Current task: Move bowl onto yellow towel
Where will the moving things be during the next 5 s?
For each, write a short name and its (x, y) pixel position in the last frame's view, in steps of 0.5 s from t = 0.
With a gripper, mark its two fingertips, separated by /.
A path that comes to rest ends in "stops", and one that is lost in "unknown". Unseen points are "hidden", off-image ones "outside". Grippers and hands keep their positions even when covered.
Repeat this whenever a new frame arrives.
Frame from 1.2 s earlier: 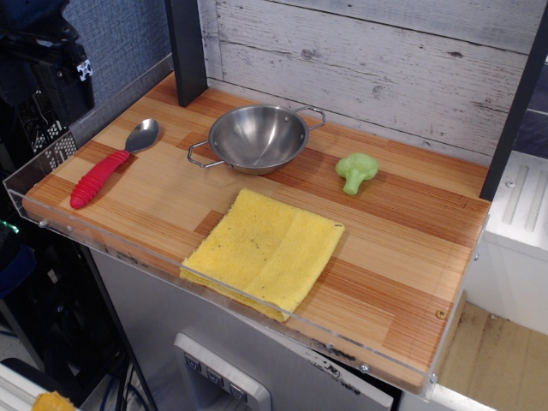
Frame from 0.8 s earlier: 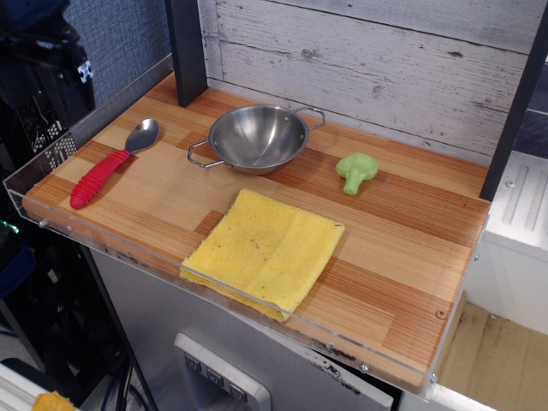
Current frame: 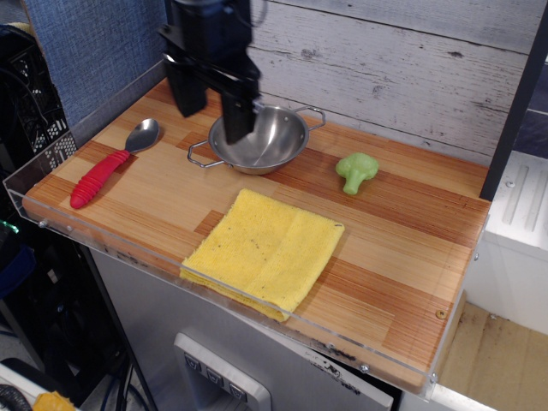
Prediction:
silver two-handled bowl: (259, 139) (259, 139) (258, 139) (248, 133) (215, 139) (180, 87) (172, 108) (182, 159) (225, 203) (241, 221) (257, 235)
black robot gripper: (192, 113)/(238, 140) (226, 143)/(275, 169) (231, 156)/(278, 182) (226, 154)/(268, 181) (219, 154)/(246, 172) (187, 78)/(204, 90) (180, 97)/(199, 111) (196, 155)/(217, 173) (238, 205)/(257, 223) (249, 227)/(272, 248) (209, 178)/(247, 199)

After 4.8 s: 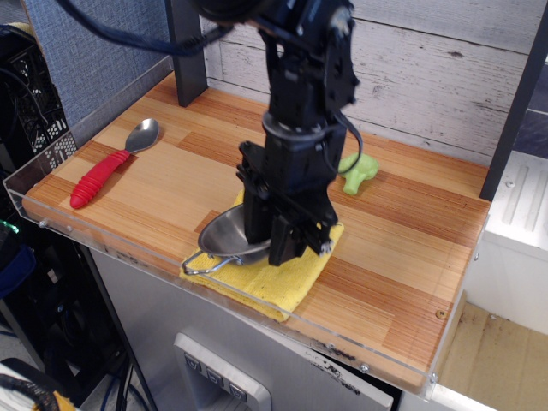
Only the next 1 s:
silver two-handled bowl: (251, 232) (267, 241) (270, 242)
black robot gripper: (256, 241)/(280, 263) (138, 84)/(197, 103) (37, 19)/(105, 27)

